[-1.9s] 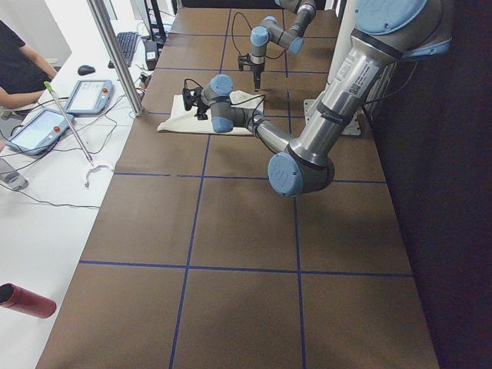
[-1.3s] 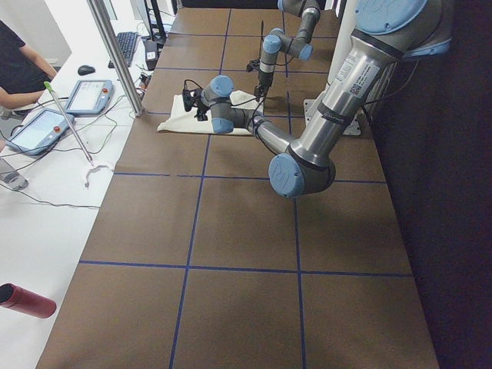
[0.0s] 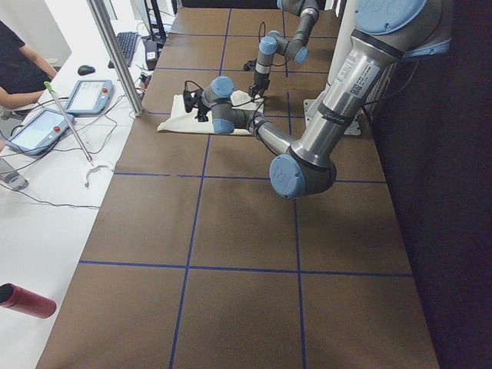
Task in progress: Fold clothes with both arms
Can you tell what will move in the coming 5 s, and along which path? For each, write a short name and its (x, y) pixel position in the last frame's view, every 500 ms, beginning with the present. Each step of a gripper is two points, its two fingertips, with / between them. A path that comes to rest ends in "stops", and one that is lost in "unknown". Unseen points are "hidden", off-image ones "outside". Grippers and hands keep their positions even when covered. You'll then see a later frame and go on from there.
robot's left gripper: (197, 118)/(195, 107) (197, 119)/(195, 107) (197, 119)/(195, 107) (197, 119)/(195, 107) (205, 121)/(202, 109) (245, 127)/(241, 116) (264, 133)/(260, 123) (265, 133)/(260, 124) (262, 132)/(261, 129) (263, 128)/(262, 127) (276, 116)/(276, 115)
robot's right gripper: (253, 103)/(261, 98) (255, 103)/(260, 100) (255, 103)/(260, 100) (257, 101)/(257, 101) (256, 100)/(257, 100) (257, 98)/(258, 98) (257, 98)/(258, 98) (257, 98)/(258, 98) (257, 98)/(258, 98) (258, 98)/(259, 97) (273, 94)/(274, 94)

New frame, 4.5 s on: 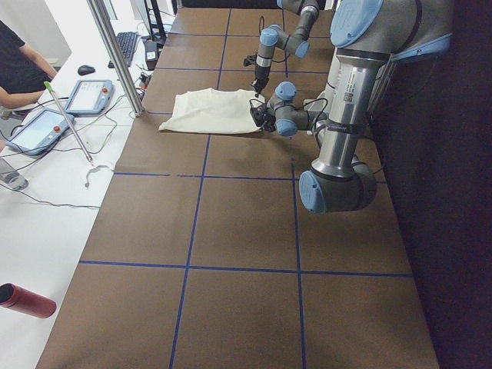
cream cloth garment: (217, 111) (221, 112) (225, 113) (230, 114) (225, 115) (223, 115) stops
robot's left gripper: (262, 128)/(262, 128) (274, 117)/(274, 116) (284, 108)/(284, 107) (250, 99)/(250, 98) (221, 107)/(221, 106) (205, 112)/(205, 111) (198, 118)/(198, 117) (201, 122)/(200, 115) (212, 131)/(212, 131) (222, 131)/(222, 131) (232, 127)/(232, 127)
robot's right gripper: (258, 98)/(258, 97) (271, 95)/(272, 94) (277, 87)/(278, 86) (252, 80)/(253, 80) (235, 85)/(236, 85) (224, 91)/(225, 91) (217, 95)/(219, 95) (214, 95)/(215, 95) stops

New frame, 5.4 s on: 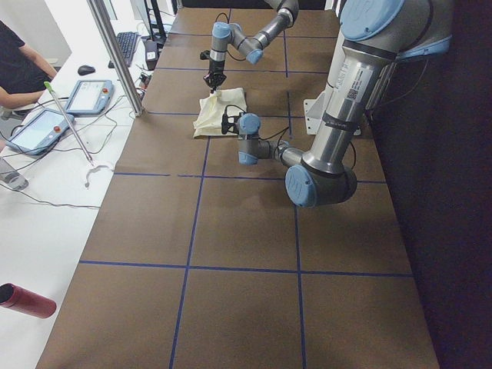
robot's left gripper: (241, 127)/(241, 127) (253, 126)/(253, 126) (261, 124)/(261, 124) (252, 118)/(252, 118) (240, 117)/(240, 117) (227, 118)/(227, 118) (208, 119)/(208, 119) (188, 119)/(188, 119) (186, 113)/(186, 113) stops
robot's right gripper: (213, 95)/(214, 95) (213, 95)/(214, 95) (210, 94)/(212, 93) (199, 87)/(211, 85) (206, 93)/(219, 90) (209, 92)/(221, 89) (211, 89)/(224, 87) (214, 91)/(226, 88) (231, 105)/(236, 103) (235, 111)/(235, 111) (220, 112)/(220, 112)

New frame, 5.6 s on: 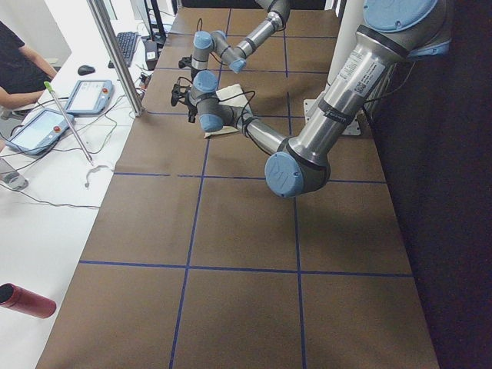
robot's left gripper: (191, 118)/(191, 117) (192, 135)/(192, 135) (172, 178)/(172, 178) (161, 225)/(161, 225) (199, 243)/(206, 226) (215, 244)/(222, 217) (217, 259)/(224, 231) (204, 264)/(212, 236) (219, 270)/(223, 242) (231, 274)/(236, 246) (225, 269)/(232, 244)
robot's right gripper: (195, 98)/(195, 98) (189, 68)/(189, 68) (204, 28)/(204, 28) (228, 10)/(228, 10) (241, 11)/(242, 6) (245, 13)/(245, 7) (246, 15)/(247, 9) stops

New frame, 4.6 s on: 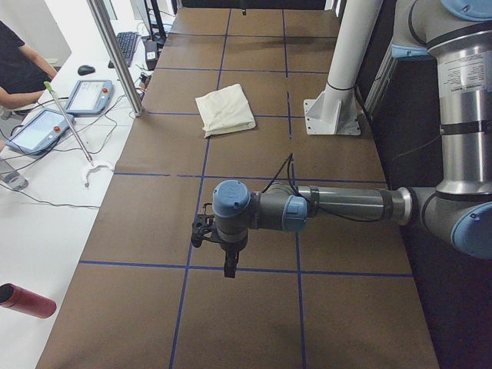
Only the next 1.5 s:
robot's left gripper: (231, 273)/(236, 245) (223, 268)/(231, 243) (220, 261)/(228, 236) (221, 263)/(229, 238)

